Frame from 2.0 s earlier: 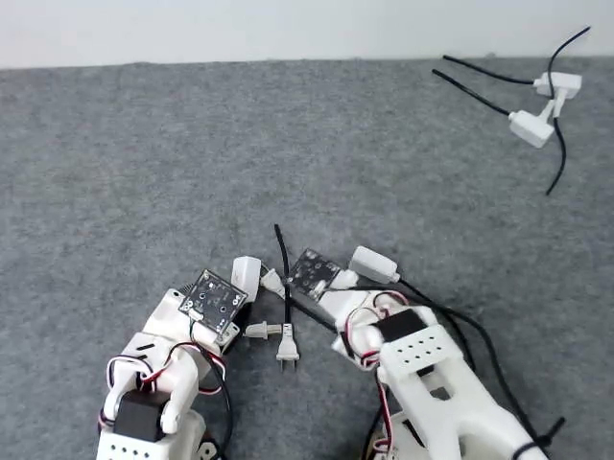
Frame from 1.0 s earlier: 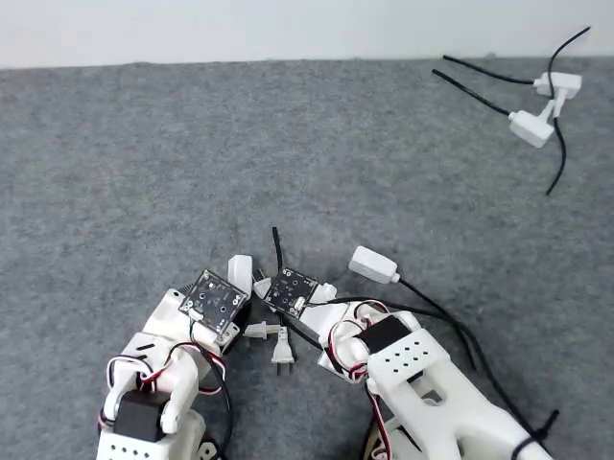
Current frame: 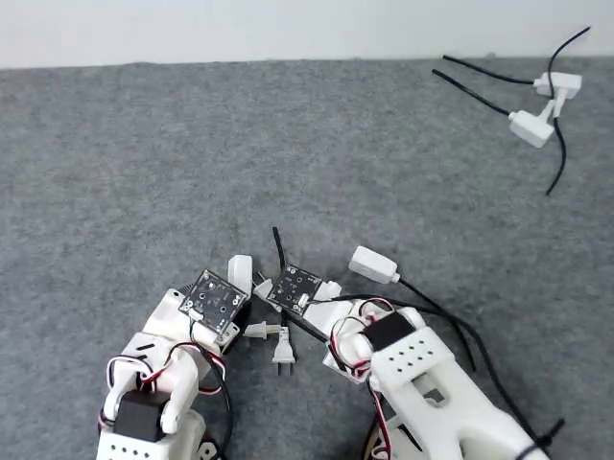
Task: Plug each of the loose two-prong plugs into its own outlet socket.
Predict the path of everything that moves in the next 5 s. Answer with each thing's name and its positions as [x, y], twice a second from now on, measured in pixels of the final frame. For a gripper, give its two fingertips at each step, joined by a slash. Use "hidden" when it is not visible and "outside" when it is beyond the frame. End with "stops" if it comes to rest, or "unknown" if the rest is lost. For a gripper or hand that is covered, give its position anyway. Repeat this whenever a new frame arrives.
right gripper: [288, 296]/[280, 308] [328, 289]/[319, 300] [313, 300]/[304, 311] [309, 304]/[301, 315] [323, 299]/[314, 310] [330, 291]/[320, 302] [324, 295]/[315, 306] [318, 299]/[309, 310] [314, 301]/[306, 313] [312, 303]/[303, 315] [306, 308]/[298, 319]

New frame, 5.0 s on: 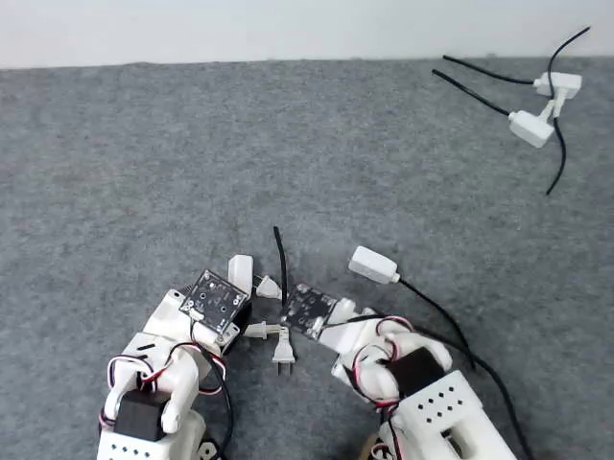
left gripper: [213, 280]/[251, 301] [213, 280]/[251, 301] [213, 280]/[251, 301] [213, 280]/[251, 301] [213, 280]/[251, 301] [213, 280]/[251, 301] [213, 280]/[251, 301] [186, 274]/[228, 288] [153, 266]/[198, 273] [136, 263]/[182, 265] [129, 263]/[176, 262]
right gripper: [306, 308]/[298, 319] [335, 293]/[325, 304] [342, 291]/[333, 302] [296, 309]/[289, 322] [287, 302]/[280, 317] [300, 281]/[289, 300] [284, 264]/[268, 285] [274, 287]/[267, 310] [268, 320]/[272, 344] [266, 336]/[279, 359] [268, 340]/[286, 359]

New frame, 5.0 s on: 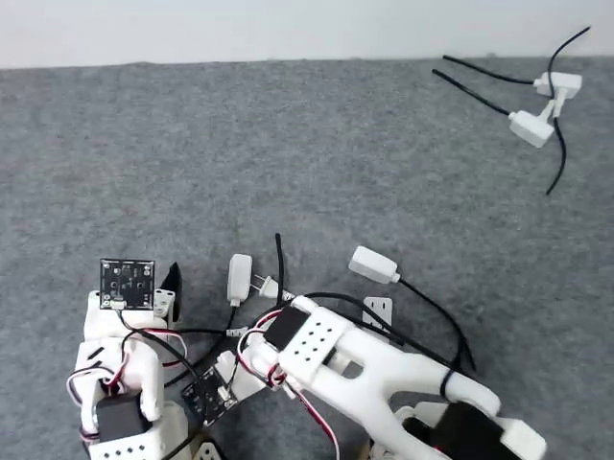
white two-prong plug with black cord: [280, 351] [278, 351] [281, 354] [284, 356] [287, 338] [295, 316] [296, 309] [292, 305] [291, 305] [289, 303] [284, 301]
left gripper: [129, 263]/[176, 262] [129, 262]/[175, 261] [129, 261]/[175, 260] [129, 261]/[175, 259] [145, 261]/[191, 265] [186, 264]/[231, 281] [218, 273]/[260, 300] [238, 281]/[274, 317] [242, 283]/[276, 320] [245, 287]/[280, 324] [246, 291]/[280, 330]
right gripper: [268, 340]/[286, 359] [271, 346]/[283, 358] [275, 349]/[286, 360] [278, 351]/[289, 362] [280, 330]/[288, 347] [288, 303]/[289, 329] [291, 295]/[288, 323] [288, 290]/[284, 321] [286, 288]/[282, 321] [285, 287]/[281, 321] [281, 284]/[276, 320]

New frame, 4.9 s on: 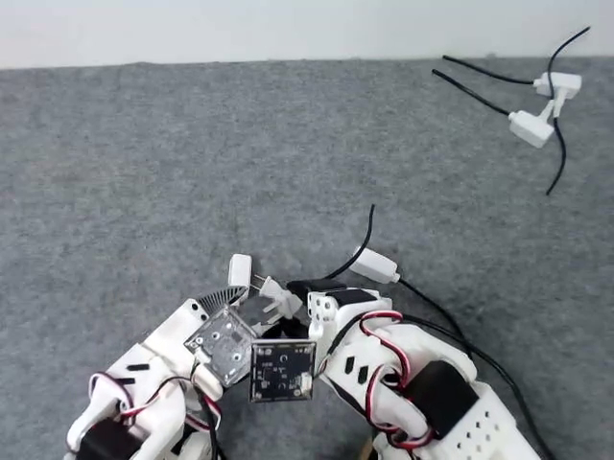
white two-prong plug with black cord: [288, 302] [270, 300] [270, 300] [309, 332] [309, 331] [302, 319] [290, 308] [284, 319] [284, 320] [289, 315] [293, 310]
left gripper: [248, 287]/[281, 326] [242, 305]/[276, 347] [242, 305]/[276, 347] [214, 294]/[257, 334] [222, 292]/[265, 331] [227, 292]/[269, 331] [229, 290]/[271, 329] [233, 284]/[275, 322] [229, 279]/[272, 314] [232, 274]/[274, 307] [234, 276]/[276, 311]
right gripper: [285, 285]/[279, 320] [267, 282]/[261, 318] [267, 282]/[261, 318] [299, 316]/[296, 345] [300, 315]/[297, 344] [294, 305]/[291, 334] [286, 291]/[282, 325] [280, 301]/[277, 336] [281, 301]/[277, 336] [288, 297]/[283, 331] [291, 293]/[286, 326]

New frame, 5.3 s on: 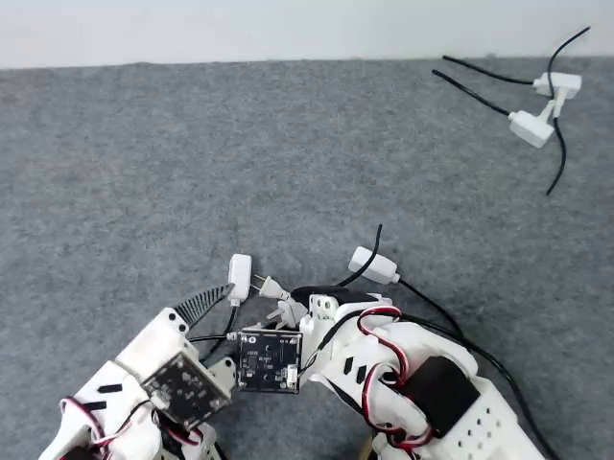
white two-prong plug with black cord: [293, 310] [295, 307] [299, 308] [297, 307] [297, 310] [298, 316] [308, 327] [310, 329] [314, 329] [309, 324] [306, 324]
left gripper: [235, 284]/[276, 321] [241, 287]/[281, 324] [247, 287]/[286, 324] [245, 283]/[285, 321] [243, 282]/[284, 320] [246, 284]/[286, 321] [252, 285]/[289, 324] [234, 272]/[273, 305] [224, 263]/[266, 291] [255, 291]/[295, 333] [246, 278]/[287, 315]
right gripper: [290, 292]/[285, 326] [293, 290]/[287, 324] [297, 291]/[290, 324] [296, 290]/[289, 323] [294, 292]/[288, 326] [294, 298]/[289, 333] [300, 310]/[295, 343] [305, 313]/[300, 345] [309, 313]/[304, 344] [304, 310]/[299, 340] [307, 313]/[302, 338]

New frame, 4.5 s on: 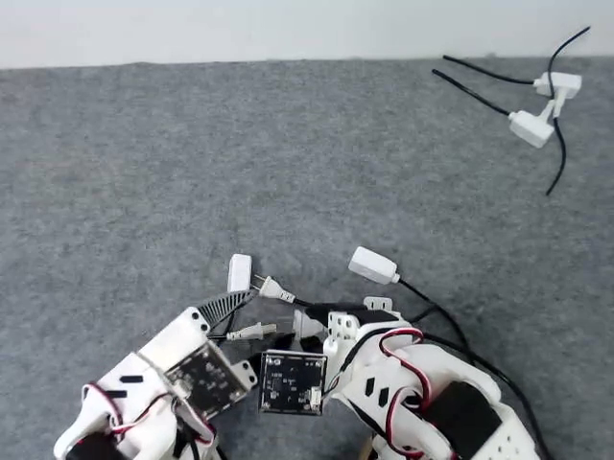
white two-prong plug with black cord: [309, 324] [306, 324] [306, 328] [310, 339] hidden hidden hidden hidden hidden hidden hidden
left gripper: [255, 291]/[295, 333] [246, 278]/[287, 315] [234, 268]/[277, 299] [216, 264]/[263, 289] [173, 246]/[224, 258] [143, 233]/[197, 237] [143, 233]/[197, 237] [145, 233]/[198, 236] [145, 233]/[198, 236] [145, 233]/[198, 236] [169, 244]/[222, 250]
right gripper: [304, 310]/[299, 340] [307, 313]/[302, 338] [307, 318]/[302, 341] [305, 324]/[301, 349] [304, 334]/[300, 360] [303, 342]/[299, 367] [302, 343]/[299, 368] [303, 344]/[299, 368] [306, 358]/[304, 382] [309, 369]/[308, 393] [308, 353]/[305, 377]

